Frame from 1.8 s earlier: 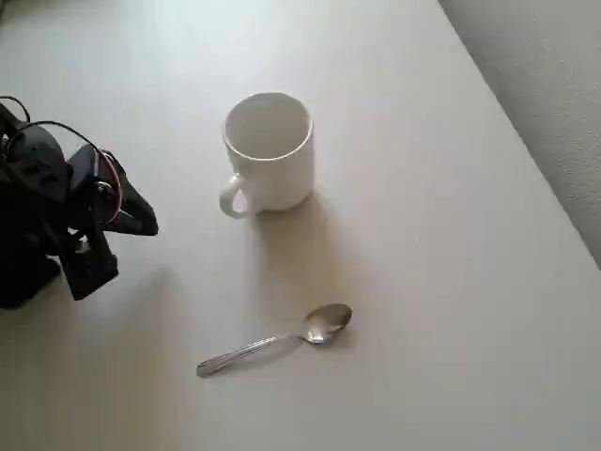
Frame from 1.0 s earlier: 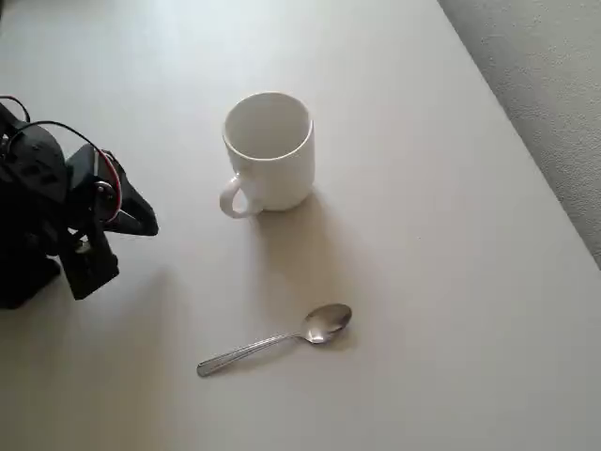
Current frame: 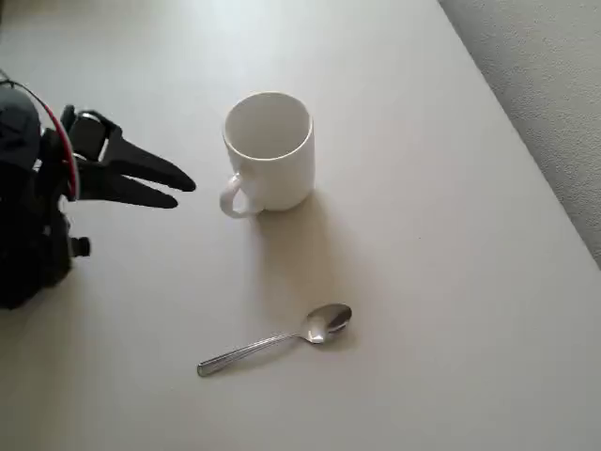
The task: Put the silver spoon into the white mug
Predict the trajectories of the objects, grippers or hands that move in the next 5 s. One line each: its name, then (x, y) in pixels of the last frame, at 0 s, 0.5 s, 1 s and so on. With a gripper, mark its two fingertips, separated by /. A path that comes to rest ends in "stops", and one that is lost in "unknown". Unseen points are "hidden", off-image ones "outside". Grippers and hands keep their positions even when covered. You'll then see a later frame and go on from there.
silver spoon: (275, 340) (275, 340) (275, 340) (275, 340) (274, 341) (272, 342) (273, 330) (269, 280) (245, 194) (224, 139) (241, 146)
gripper: (180, 206)/(195, 193) (240, 269)/(273, 288) (256, 313)/(286, 347) (268, 328)/(298, 363) (269, 339)/(297, 374) (270, 346)/(273, 350) (272, 338)/(276, 342) (278, 282)/(282, 285) (251, 183)/(256, 184) (235, 121)/(239, 120) (234, 137)/(252, 135)

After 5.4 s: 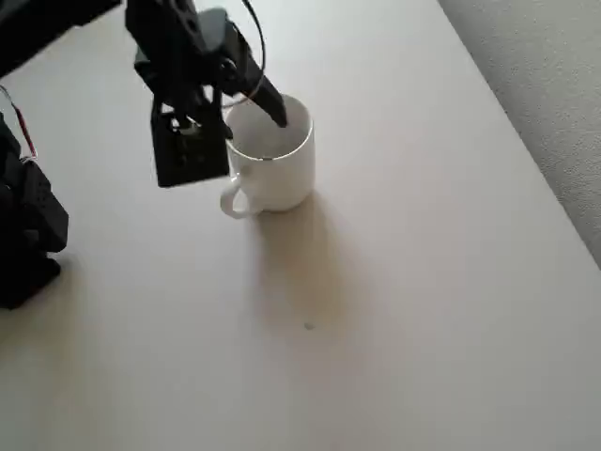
gripper: (235, 134)/(280, 123) (139, 76)/(139, 75) (176, 214)/(177, 214) (176, 220)/(176, 220) stops

